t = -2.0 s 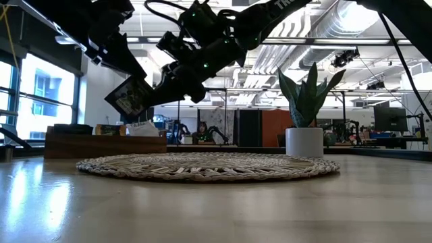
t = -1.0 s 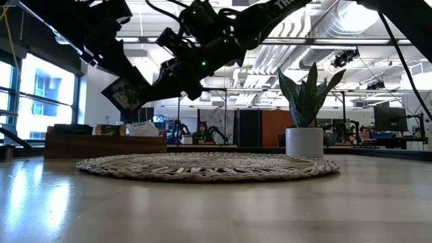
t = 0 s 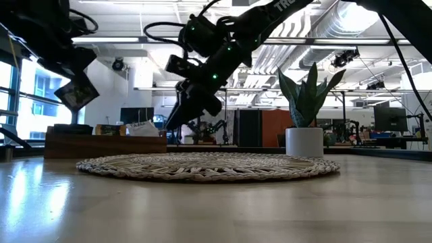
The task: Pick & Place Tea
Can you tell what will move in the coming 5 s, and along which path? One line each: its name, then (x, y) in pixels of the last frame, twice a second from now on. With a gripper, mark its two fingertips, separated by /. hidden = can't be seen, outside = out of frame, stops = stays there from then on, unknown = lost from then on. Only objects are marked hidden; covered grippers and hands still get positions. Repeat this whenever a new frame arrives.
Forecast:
dark green tea packet: (77, 93) (76, 113) (72, 127) stops
robot's left gripper: (89, 84)/(89, 84) (86, 101)/(86, 101) (83, 116)/(83, 116) (80, 116)/(86, 117) (101, 65)/(107, 63) (109, 5)/(112, 1) (109, 0)/outside (106, 9)/(109, 5) (80, 54)/(86, 53) (75, 67)/(82, 68) (83, 80)/(88, 81)
robot's right gripper: (168, 128)/(167, 126) (162, 123)/(161, 122) (161, 123)/(160, 121) (155, 116)/(154, 115) (141, 97)/(142, 95) (124, 68)/(126, 66) (94, 93)/(100, 91) (101, 113)/(106, 111) (154, 91)/(154, 91) (202, 18)/(202, 18) (217, 46)/(217, 46)

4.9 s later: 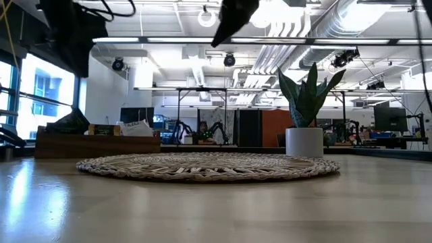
dark green tea packet: (72, 126) (72, 126) (72, 126) (72, 126) (72, 126) (70, 126) (76, 111) (73, 116) (68, 126) (71, 128) (74, 129)
robot's left gripper: (82, 77)/(87, 77) (79, 93)/(86, 95) (78, 107)/(86, 112) (75, 109)/(80, 114) (82, 114)/(88, 118) (80, 116)/(80, 116) (84, 94)/(84, 94) (75, 108)/(75, 108) (89, 110)/(89, 110) (73, 117)/(73, 117) (83, 116)/(84, 116)
robot's right gripper: (212, 45)/(212, 45) (218, 38)/(218, 38) stops

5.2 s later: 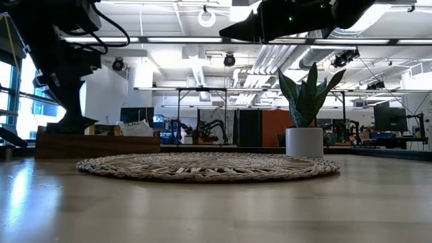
robot's left gripper: (81, 118)/(81, 118) (76, 107)/(79, 107) (91, 66)/(92, 65) (104, 42)/(104, 42) (104, 41)/(105, 41) (104, 41)/(105, 41) (78, 90)/(78, 90) (75, 109)/(75, 109) (75, 109)/(75, 109) (60, 113)/(60, 113) (80, 101)/(80, 101)
robot's right gripper: (219, 34)/(219, 34) (218, 33)/(218, 33) (217, 30)/(217, 30) (139, 65)/(139, 65) (76, 91)/(76, 91) (86, 109)/(86, 109) (144, 60)/(144, 60) (197, 60)/(197, 60) (243, 53)/(243, 53) (263, 37)/(263, 37) (263, 36)/(263, 36)

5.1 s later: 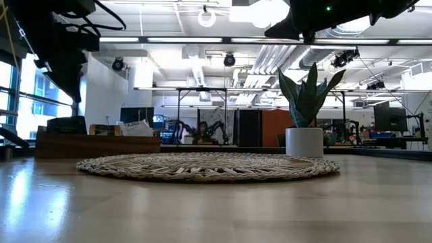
dark green tea packet: (70, 131) (70, 131) (67, 131) (65, 131) (65, 131) (65, 131) (66, 126) (68, 118) (69, 111) (63, 121) (58, 119)
robot's left gripper: (80, 101)/(80, 102) (71, 111)/(75, 116) (64, 116)/(67, 120) (60, 94)/(60, 94) (62, 99)/(64, 102) (60, 116)/(64, 122) (60, 124)/(60, 124) (53, 100)/(53, 100) (64, 101)/(64, 101) (56, 111)/(56, 111) (51, 109)/(51, 110)

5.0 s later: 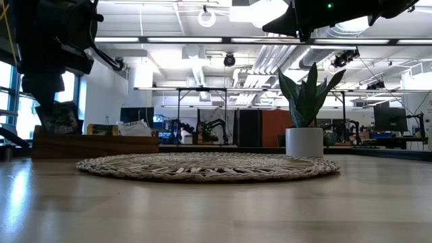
dark green tea packet: (58, 119) (59, 123) (58, 123) (55, 123) (52, 123) (55, 125) (57, 126) (57, 127) stops
robot's left gripper: (51, 109)/(51, 110) (54, 104)/(55, 110) (65, 82)/(69, 86) (84, 69)/(85, 69) (83, 129)/(83, 129) (76, 124)/(76, 124) (84, 119)/(84, 119) (49, 119)/(49, 119) (69, 118)/(69, 118) (71, 126)/(71, 126) (67, 136)/(67, 136)
robot's right gripper: (261, 30)/(261, 30) (261, 30)/(261, 30) (251, 28)/(251, 28) (187, 83)/(187, 83) (192, 62)/(192, 62) (194, 58)/(194, 58) stops

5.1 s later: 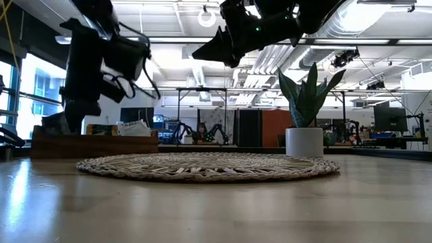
robot's left gripper: (74, 132)/(74, 132) (60, 139)/(60, 139) (83, 126)/(83, 126) (96, 67)/(97, 67) (117, 35)/(117, 35) (120, 42)/(120, 42) (112, 81)/(112, 81) (102, 102)/(102, 102) stops
robot's right gripper: (192, 56)/(192, 56) (192, 57)/(193, 57) (192, 56)/(192, 56) (220, 39)/(220, 39) (288, 32)/(288, 32) (320, 37)/(319, 37) (326, 50)/(326, 50) (326, 62)/(325, 62) stops

